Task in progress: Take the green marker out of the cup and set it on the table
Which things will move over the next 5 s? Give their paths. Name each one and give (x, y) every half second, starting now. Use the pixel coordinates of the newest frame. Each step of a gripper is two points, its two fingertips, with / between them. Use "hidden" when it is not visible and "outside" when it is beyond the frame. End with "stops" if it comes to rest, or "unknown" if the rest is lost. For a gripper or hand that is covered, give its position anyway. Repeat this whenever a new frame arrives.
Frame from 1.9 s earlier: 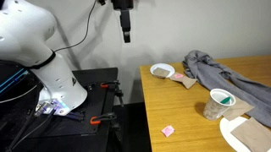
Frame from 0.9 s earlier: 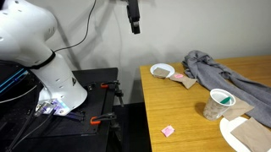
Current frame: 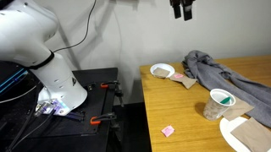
gripper: (189, 19)/(179, 17) (210, 36)/(198, 30) (222, 56)/(208, 47) (226, 72)/(210, 59) (227, 84)/(211, 69) (226, 83)/(211, 69) (221, 87)/(207, 72) (224, 91)/(211, 78) (226, 94)/(215, 84) (226, 97)/(218, 89) (228, 99)/(221, 92)

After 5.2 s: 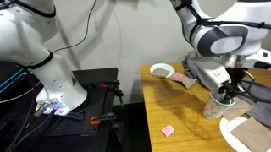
green marker: (219, 106) (219, 106) (219, 106) (219, 106) (222, 104) (225, 102) (229, 99) (243, 91) (257, 88) (233, 105) (212, 114)
gripper: (228, 99)/(222, 93) (227, 100)/(223, 96) (227, 101)/(222, 97) (227, 102)/(223, 98) (226, 99)/(224, 97) (230, 100)/(227, 97) (237, 92)/(234, 90) (257, 79)/(253, 76) outside/(269, 70) (251, 94)/(247, 90) (220, 108)/(218, 105)

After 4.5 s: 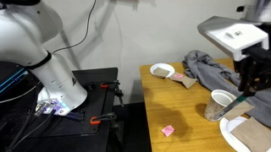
green marker: (231, 106) (211, 114) (191, 122) (178, 130) (180, 136) (181, 141) (181, 144) stops
gripper: (249, 95)/(245, 91) (218, 109)/(216, 106) (194, 121)/(193, 118) (189, 123)/(187, 120) (191, 128)/(190, 125) (194, 137)/(193, 134) (193, 144)/(190, 135) outside/(196, 133) outside/(211, 129) (243, 148)/(225, 121) (261, 124)/(237, 101)

